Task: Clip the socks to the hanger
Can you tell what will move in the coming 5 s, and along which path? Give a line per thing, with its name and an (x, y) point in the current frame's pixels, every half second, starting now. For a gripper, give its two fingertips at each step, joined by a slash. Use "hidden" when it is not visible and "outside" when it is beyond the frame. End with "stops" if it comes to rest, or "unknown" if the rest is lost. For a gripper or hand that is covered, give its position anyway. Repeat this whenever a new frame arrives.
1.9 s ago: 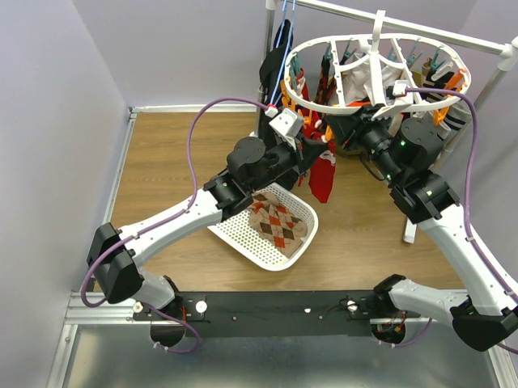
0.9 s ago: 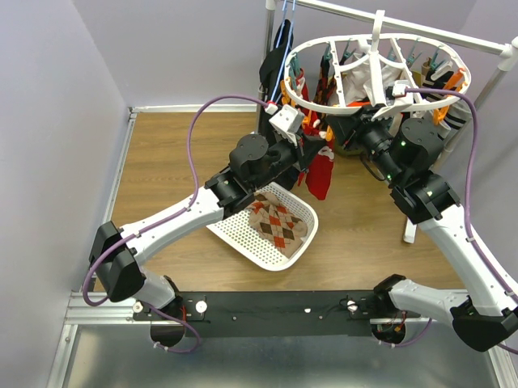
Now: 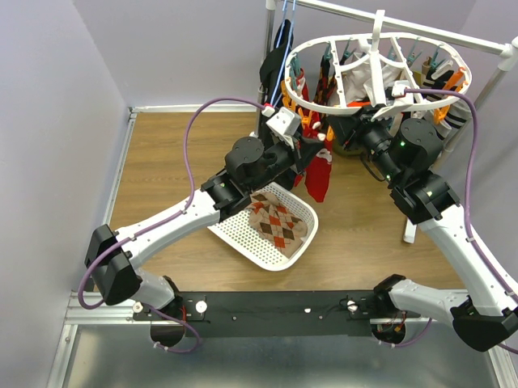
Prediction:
red sock: (319, 169) (319, 167) (323, 163) (324, 159) (323, 152) (324, 153) (325, 154) (327, 152) (327, 153) (328, 149) (338, 143)
robot's left gripper: (324, 143)/(324, 143) (326, 137)/(326, 137) (330, 134)/(330, 134) (330, 132)/(330, 132) (310, 129)/(326, 140) (311, 133)/(330, 151) (341, 139)/(358, 161) (346, 138)/(364, 159) (346, 132)/(365, 154) (343, 122)/(361, 144) (353, 119)/(366, 139)
robot's right gripper: (331, 116)/(335, 116) (331, 116)/(335, 116) (334, 115)/(338, 115) (325, 120)/(343, 118) (341, 122)/(362, 119) (348, 131)/(369, 129) (362, 123)/(379, 123) (357, 116)/(372, 116) (362, 115)/(367, 115) (366, 116)/(368, 116) (364, 120)/(367, 120)

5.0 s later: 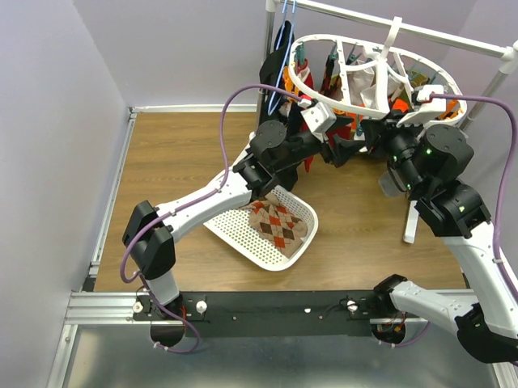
red sock: (338, 143) (330, 152) (327, 149) (329, 153) (331, 156) (331, 155) (330, 156) stops
brown argyle sock: (278, 224) (278, 224) (278, 224) (278, 224) (278, 224) (278, 224) (278, 224) (278, 224) (277, 224) (277, 223) (265, 215)
robot's left gripper: (353, 119)/(366, 139) (361, 126)/(362, 129) (357, 124)/(360, 128) (358, 127)/(361, 130) (359, 128)/(362, 131) (354, 128)/(363, 138) (303, 152)/(323, 166) (240, 189)/(259, 186) (236, 203)/(248, 198) (242, 198)/(245, 196) (228, 195)/(228, 195)
robot's right gripper: (364, 120)/(367, 120) (361, 121)/(364, 121) (355, 120)/(374, 120) (350, 120)/(369, 122) (358, 117)/(367, 118) (359, 116)/(366, 116) (358, 117)/(364, 117) (355, 122)/(361, 122) (351, 123)/(357, 123) stops

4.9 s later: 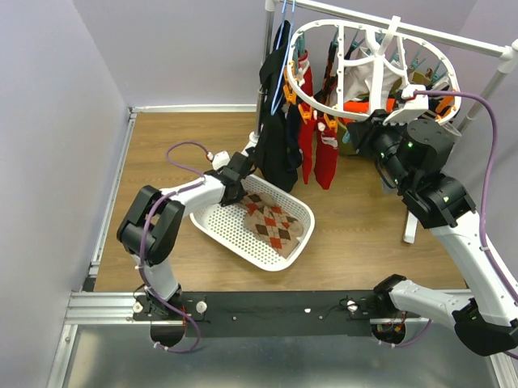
red sock: (326, 155) (326, 154) (328, 155) (328, 153) (327, 152) (324, 151) (318, 152) (312, 152) stops
brown argyle sock: (274, 223) (231, 183) (235, 142) (290, 169) (318, 181) (324, 177) (324, 172) stops
brown argyle sock: (253, 213) (236, 217) stops
robot's left gripper: (235, 197)/(235, 197) (211, 150)/(211, 150) (232, 132)/(232, 132) (300, 166)/(300, 166) (327, 163)/(327, 163) (333, 160)/(333, 160) (333, 153)/(333, 153) stops

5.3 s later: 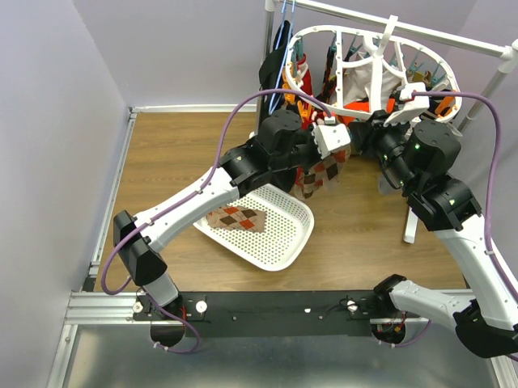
red sock: (313, 152) (312, 151) (312, 151) (313, 151) (318, 152) (325, 153) (325, 153) (328, 151) (325, 148) (316, 144) (312, 142)
brown argyle sock: (322, 171) (327, 170) (331, 171) (331, 166) (339, 169) (354, 165) (353, 165) (351, 163) (347, 162) (341, 162) (337, 163)
robot's left gripper: (332, 151)/(332, 151) (336, 148)/(336, 148) (342, 146)/(342, 146) (341, 143)/(341, 143) (335, 143)/(341, 155) (324, 135)/(339, 158) (336, 145)/(351, 168) (347, 158)/(360, 181) (351, 154)/(364, 177) (352, 140)/(367, 163) (352, 133)/(362, 146)
robot's right gripper: (352, 122)/(358, 121) (350, 124)/(356, 123) (349, 123)/(355, 123) (345, 124)/(359, 123) (350, 125)/(371, 123) (380, 137)/(403, 139) (379, 130)/(398, 132) (386, 125)/(398, 126) (391, 125)/(391, 125) (376, 121)/(376, 121) (366, 123)/(366, 123)

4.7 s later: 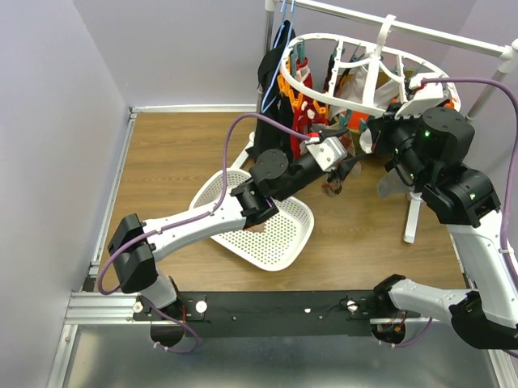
brown argyle sock: (338, 162) (337, 163) (335, 165) (334, 162) (336, 167) (335, 164) (336, 161) (335, 158) (330, 156) stops
robot's left gripper: (350, 131)/(365, 151) (353, 133)/(362, 144) (355, 126)/(360, 131) (359, 128)/(361, 130) (361, 133)/(363, 135) (361, 134)/(363, 136) (359, 130)/(371, 146) (325, 137)/(344, 155) (250, 176)/(268, 173) (248, 218)/(264, 222) (250, 219)/(261, 227)
robot's right gripper: (370, 121)/(370, 121) (365, 124)/(365, 124) (362, 126)/(362, 126) (365, 127)/(377, 126) (352, 129)/(374, 128) (353, 128)/(366, 127) (359, 122)/(368, 122) (356, 120)/(365, 120) (352, 122)/(360, 122) stops

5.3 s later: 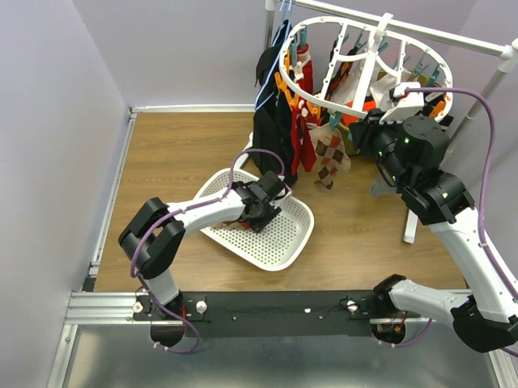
brown argyle sock: (236, 217) (236, 217) (263, 211) (297, 201) (331, 181) (338, 174) (338, 171) (339, 168) (341, 167) (343, 165) (344, 162)
robot's left gripper: (249, 218)/(258, 228) (254, 221)/(259, 229) (262, 225)/(262, 225) (296, 186)/(296, 186) (331, 169)/(331, 169) (347, 163)/(347, 163) (348, 158)/(348, 158) (349, 152)/(349, 152) (352, 146)/(352, 146) (353, 145)/(353, 145) (344, 141)/(360, 155)
robot's right gripper: (351, 124)/(360, 123) (352, 124)/(360, 123) (352, 124)/(361, 123) (352, 123)/(360, 122) (351, 121)/(360, 120) (351, 120)/(359, 119) (350, 119)/(359, 119) (351, 120)/(359, 119) (351, 120)/(359, 119) (345, 121)/(366, 120) (362, 131)/(395, 128)

